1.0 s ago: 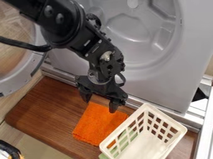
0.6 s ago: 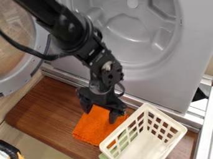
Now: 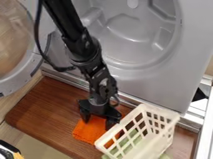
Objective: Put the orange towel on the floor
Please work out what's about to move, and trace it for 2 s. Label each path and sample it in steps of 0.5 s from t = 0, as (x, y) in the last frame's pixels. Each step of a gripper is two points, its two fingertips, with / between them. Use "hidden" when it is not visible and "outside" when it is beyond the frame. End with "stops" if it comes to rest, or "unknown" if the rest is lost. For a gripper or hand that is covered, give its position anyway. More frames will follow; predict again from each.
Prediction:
orange towel: (100, 125) (99, 126) (89, 124) (77, 119) (63, 112)
white plastic basket: (139, 137) (142, 138) (151, 143) (154, 144) (154, 144)
green cloth: (134, 152) (139, 155) stops
black robot gripper: (86, 122)/(108, 131) (85, 127)/(107, 134) (75, 125)/(97, 130) (62, 120)/(84, 124) (47, 115)/(69, 116)

